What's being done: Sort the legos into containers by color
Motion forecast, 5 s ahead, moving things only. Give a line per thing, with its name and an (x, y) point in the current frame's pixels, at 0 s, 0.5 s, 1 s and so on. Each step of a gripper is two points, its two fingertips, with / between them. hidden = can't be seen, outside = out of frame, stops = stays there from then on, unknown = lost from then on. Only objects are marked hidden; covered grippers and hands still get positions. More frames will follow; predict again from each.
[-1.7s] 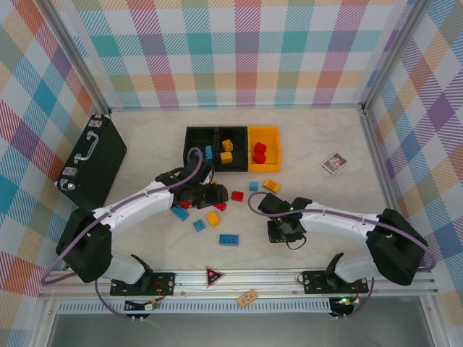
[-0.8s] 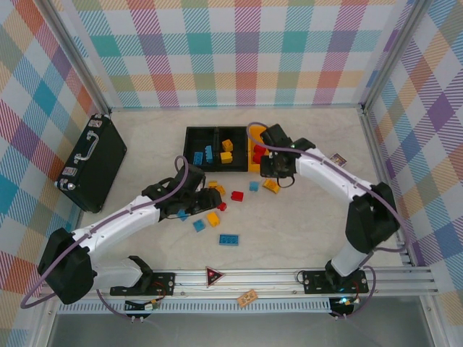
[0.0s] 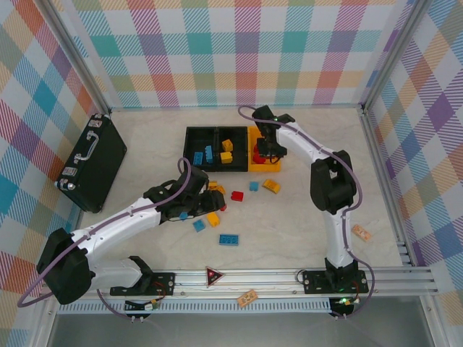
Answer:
long red lego brick: hidden hidden hidden (183, 203) (183, 203) (185, 201) (191, 196) (219, 182) hidden (265, 153) (267, 153)
robot's left gripper: (210, 206)/(222, 202) (209, 206)/(221, 202) (192, 209)/(206, 204) (175, 199)/(193, 194) (175, 200)/(194, 200) (180, 201)/(191, 202) (186, 195)/(197, 196) (213, 182)/(224, 182) (244, 168)/(254, 168) (261, 148)/(271, 148) (257, 143)/(269, 142)
robot's right gripper: (266, 155)/(275, 155) (264, 153)/(276, 153) (259, 169)/(273, 169) (262, 202)/(276, 202) (264, 207)/(278, 209) (264, 210)/(278, 212) (263, 210)/(276, 212) (265, 204)/(278, 206) (280, 197)/(293, 201) (285, 200)/(298, 205) (288, 202)/(301, 207)

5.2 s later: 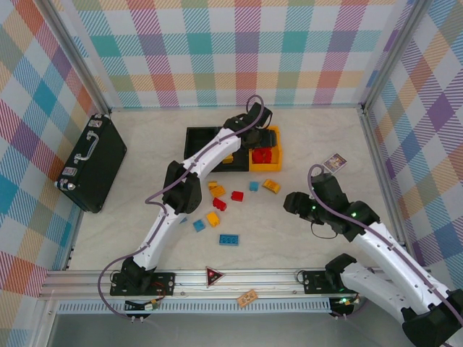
robot's left gripper: (257, 143)/(271, 142) (255, 147)/(269, 146) (226, 168)/(241, 167) (186, 196)/(202, 192) (170, 218)/(186, 212) (176, 218)/(183, 216) (185, 194)/(192, 192) (193, 164)/(200, 163) (198, 150)/(205, 148) (198, 149)/(208, 147) (197, 149)/(210, 146)
robot's right gripper: (287, 203)/(301, 208) (286, 204)/(299, 209) (275, 203)/(288, 207) (244, 203)/(258, 203) (227, 207)/(241, 204) (227, 207)/(241, 204) (230, 205)/(244, 203) (233, 195)/(247, 194) (239, 197)/(254, 196) (243, 198)/(258, 198) (244, 199)/(259, 199)

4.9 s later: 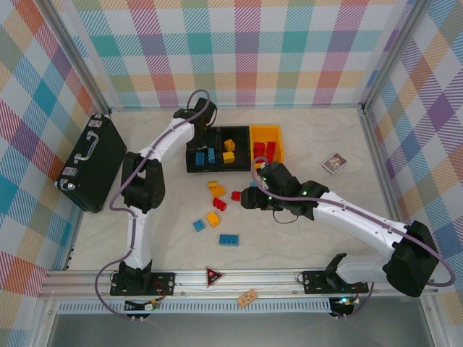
small blue lego brick: (254, 186) (254, 186) hidden hidden (254, 186) (252, 187) hidden hidden (198, 153) stops
robot's left gripper: (198, 149)/(210, 146) (197, 158)/(210, 154) (194, 186)/(207, 183) (190, 205)/(203, 200) (191, 205)/(203, 201) (191, 206)/(204, 201) (185, 208)/(198, 202) (174, 216)/(188, 209) (173, 219)/(186, 212) (173, 222)/(185, 215) (175, 224)/(188, 217)
robot's right gripper: (243, 200)/(259, 199) (249, 199)/(265, 199) (248, 189)/(264, 191) (248, 184)/(262, 186) (249, 183)/(256, 183) (250, 186)/(257, 186) (236, 174)/(243, 174) (210, 155)/(217, 155) (201, 149)/(207, 149) (196, 144)/(207, 145) (203, 148)/(216, 148)

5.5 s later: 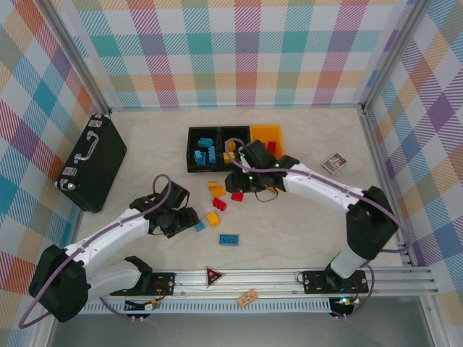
small blue lego brick: (199, 226) (198, 226) (197, 226) hidden hidden hidden (204, 152) stops
robot's left gripper: (180, 229)/(194, 222) (187, 229)/(202, 222) (192, 229)/(199, 226) (198, 198)/(205, 195) (198, 162)/(205, 160) (201, 150)/(208, 149) (198, 148)/(210, 145) (199, 153)/(212, 151) (201, 178)/(214, 176) (200, 201)/(213, 198) (201, 203)/(213, 199)
robot's right gripper: (228, 187)/(240, 186) (247, 221)/(260, 220) (248, 224)/(261, 224) (245, 220)/(257, 220) (246, 213)/(259, 213) (248, 212)/(260, 214) (249, 213)/(262, 215) (253, 209)/(268, 210) (264, 196)/(283, 196) (261, 185)/(279, 183) (258, 185)/(273, 182)

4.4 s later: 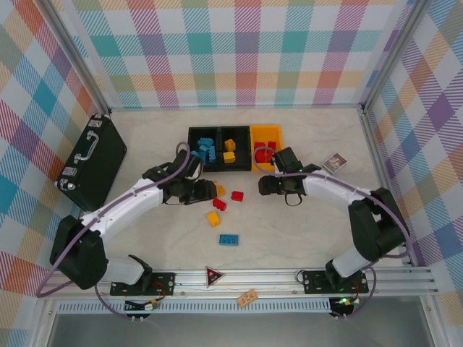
robot's left gripper: (201, 198)/(213, 195) (200, 203)/(213, 200) (203, 204)/(215, 201) (201, 206)/(213, 202) (202, 201)/(214, 196) (201, 201)/(213, 196) (200, 202)/(212, 198) (199, 205)/(211, 200) (190, 222)/(203, 216) (185, 238)/(199, 232) (185, 241)/(198, 234)
robot's right gripper: (263, 188)/(281, 187) (258, 184)/(273, 181) (260, 193)/(269, 191) (257, 185)/(263, 184) (243, 155)/(250, 154) (237, 150)/(243, 149) (231, 148)/(242, 147) (236, 153)/(249, 151) (236, 197)/(251, 191) (227, 235)/(239, 224) (226, 247)/(236, 234)

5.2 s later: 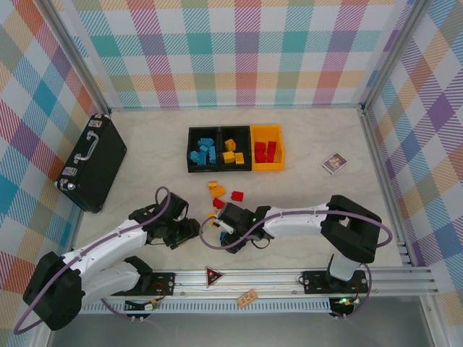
long blue lego brick: (229, 239) (229, 236) (229, 235) (229, 235) (229, 235) (229, 235) (229, 235) (229, 235) (229, 235) (226, 224) (218, 199)
robot's left gripper: (186, 241)/(199, 234) (186, 238)/(199, 231) (189, 223)/(202, 215) (188, 216)/(200, 208) (186, 215)/(198, 207) (186, 215)/(198, 207) (181, 221)/(194, 212) (177, 227)/(190, 217) (176, 231)/(188, 221) stops
robot's right gripper: (227, 245)/(235, 234) (228, 231)/(234, 224) (221, 188)/(229, 184) (207, 161)/(215, 159) (202, 157)/(211, 156) (201, 156)/(211, 155) (214, 174)/(228, 171) (223, 232)/(236, 222) (225, 242)/(234, 232) (223, 229)/(229, 224) (210, 177)/(217, 174)

